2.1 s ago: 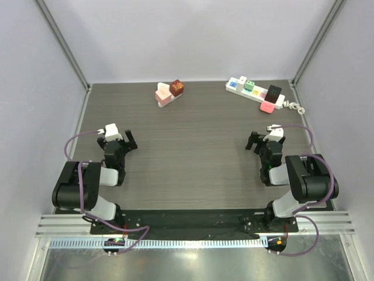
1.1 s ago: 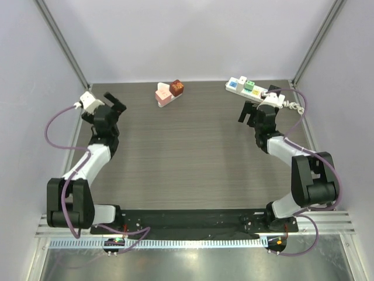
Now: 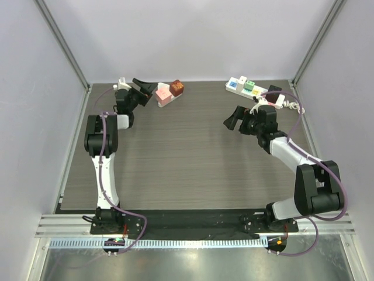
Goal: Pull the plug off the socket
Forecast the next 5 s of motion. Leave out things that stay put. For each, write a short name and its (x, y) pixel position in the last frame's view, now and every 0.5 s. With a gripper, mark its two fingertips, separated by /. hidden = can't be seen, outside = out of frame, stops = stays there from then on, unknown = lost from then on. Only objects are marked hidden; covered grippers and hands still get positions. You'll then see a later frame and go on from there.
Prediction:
white triangular socket: (168, 95) (168, 95) (170, 96) (173, 97) (177, 104) (185, 119) (193, 134) (198, 143) stops
pink cube plug: (163, 96) (163, 96) (166, 98) (169, 100) (175, 107) (184, 123) (193, 140) (198, 149) stops
dark red cube plug: (176, 88) (176, 88) (179, 89) (181, 90) (186, 96) (195, 112) (204, 127) (210, 136) stops
robot's left gripper: (152, 94)/(156, 84) (156, 99)/(160, 89) (158, 101)/(161, 92) (162, 99)/(164, 92) (172, 109)/(175, 102) (187, 144)/(191, 138) (188, 153)/(193, 146) (177, 151)/(185, 143) (173, 131)/(178, 124) (183, 139)/(187, 133) (185, 141)/(190, 135)
robot's right gripper: (225, 122)/(240, 126) (229, 126)/(245, 131) (229, 126)/(245, 132) (229, 129)/(244, 135) (218, 142)/(234, 145) (220, 153)/(235, 158) (220, 158)/(235, 162) (219, 155)/(234, 159) (212, 154)/(225, 157) (211, 152)/(224, 154) (208, 151)/(220, 155)

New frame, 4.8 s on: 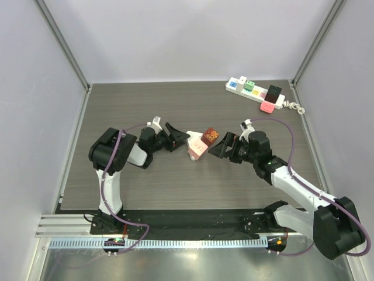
robot's right gripper: (209, 151)/(222, 155) (208, 147)/(221, 152) (203, 143)/(214, 150) (197, 151)/(207, 158) (195, 150)/(202, 157) (193, 148)/(199, 155) stops

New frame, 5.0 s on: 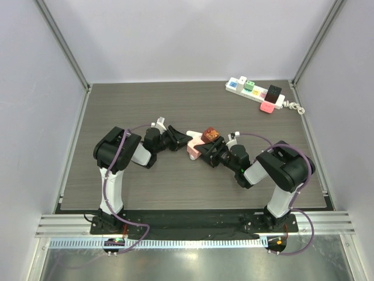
pink cube plug: (196, 148) (196, 148) (199, 151) (200, 152) (199, 152) (199, 153) (199, 153) (199, 153) (199, 153) (200, 152) (204, 150)
robot's right gripper: (195, 147)/(198, 155) (195, 147)/(199, 154) (194, 149)/(204, 154) (195, 151)/(210, 157) (191, 144)/(209, 152) (193, 148)/(210, 158) (195, 147)/(211, 157) (195, 146)/(208, 154) (194, 147)/(207, 155) (195, 147)/(208, 154) (198, 145)/(210, 151)

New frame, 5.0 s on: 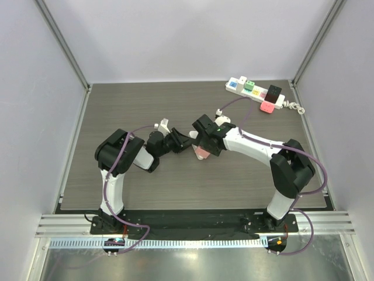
white triangular socket: (202, 143) (202, 142) (202, 142) (202, 141) (203, 142) (203, 142) (204, 142) (204, 143) (200, 140) (199, 138) (194, 139)
pink cube plug: (204, 150) (205, 149) (206, 150) (207, 149) (208, 150) (209, 151) (211, 150) (215, 155) (219, 160) (226, 159) (231, 145)
dark red cube plug: hidden hidden hidden hidden hidden (215, 133) (216, 133) (217, 134) (214, 134) (213, 131) (206, 131)
robot's left gripper: (193, 143)/(195, 140) (193, 142)/(195, 140) (193, 143)/(195, 141) (192, 140)/(195, 139) (193, 142)/(196, 141) (193, 143)/(197, 142) (193, 139)/(197, 138) (199, 143)/(203, 143) (192, 139)/(196, 138) (191, 137)/(194, 136) (185, 138)/(188, 137)
robot's right gripper: (198, 145)/(211, 151) (198, 144)/(211, 149) (201, 145)/(213, 152) (200, 144)/(212, 150) (202, 146)/(213, 152) (204, 148)/(215, 154) (204, 144)/(216, 149) (211, 152)/(222, 157) (214, 160)/(225, 165) (221, 158)/(232, 163) (226, 143)/(237, 150)

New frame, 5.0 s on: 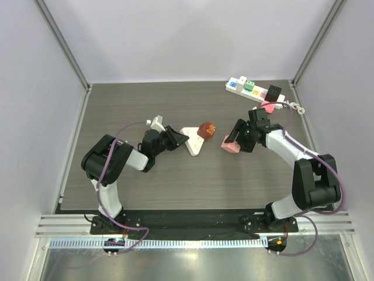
pink cube plug: (231, 145) (239, 149) (246, 154) (252, 158) stops
robot's left gripper: (185, 138)/(188, 137) (184, 139)/(187, 137) (184, 139)/(187, 137) (184, 139)/(187, 137) (184, 139)/(187, 137) (185, 139)/(188, 138) (185, 139)/(188, 138) (185, 139)/(188, 138) (185, 139)/(188, 137) (187, 144)/(191, 143) (188, 146)/(192, 144)
robot's right gripper: (227, 142)/(237, 149) (235, 146)/(245, 154) (242, 150)/(251, 160) (248, 147)/(264, 158) (237, 138)/(254, 147) (211, 129)/(227, 136) (202, 127)/(217, 134) (199, 128)/(210, 134) (199, 128)/(209, 133) (195, 130)/(203, 137) (197, 132)/(205, 139)

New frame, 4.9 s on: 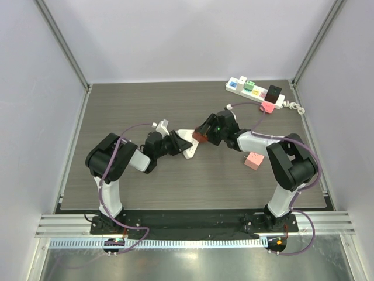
white triangular socket: (188, 142) (191, 143) (195, 144) (199, 144) (200, 144) (201, 143) (203, 144) (195, 139) (189, 136) stops
dark red cube plug: (202, 135) (204, 137) (209, 138) (212, 138) (215, 138) (216, 138) (219, 138) (229, 140) (242, 141) (257, 146) (258, 149)
robot's left gripper: (188, 145)/(191, 144) (190, 147)/(193, 145) (193, 148)/(197, 146) (196, 146)/(200, 145) (199, 147)/(202, 146) (199, 147)/(203, 146) (202, 147)/(206, 146) (190, 143)/(195, 142) stops
robot's right gripper: (196, 132)/(205, 138) (199, 134)/(208, 141) (204, 136)/(213, 143) (209, 135)/(217, 142) (211, 136)/(221, 143) (213, 136)/(221, 144) (215, 135)/(225, 143) (223, 140)/(231, 148) (236, 138)/(245, 146) (256, 144)/(262, 153) (252, 146)/(258, 155)

